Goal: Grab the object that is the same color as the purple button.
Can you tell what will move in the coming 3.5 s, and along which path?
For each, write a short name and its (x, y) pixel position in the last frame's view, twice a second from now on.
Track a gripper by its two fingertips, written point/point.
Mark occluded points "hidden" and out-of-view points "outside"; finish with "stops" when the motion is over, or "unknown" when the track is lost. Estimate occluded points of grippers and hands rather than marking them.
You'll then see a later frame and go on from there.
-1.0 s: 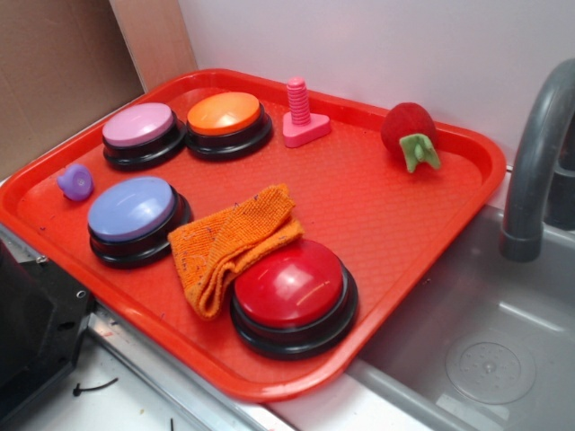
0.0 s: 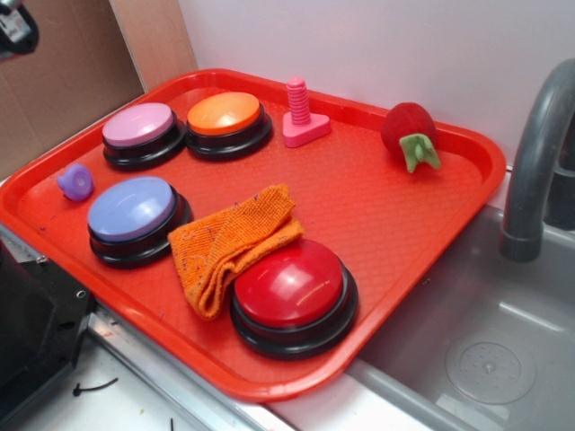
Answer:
small purple toy: (75, 182) (75, 182) (75, 182) (75, 182) (75, 182) (80, 182) (80, 140) (103, 43)
robot's right gripper: outside/(31, 47) outside/(59, 102) (11, 146)/(76, 128) (31, 166)/(95, 153) (55, 183)/(117, 173) (77, 192)/(122, 185) (82, 176)/(118, 170) (115, 74)/(152, 64)

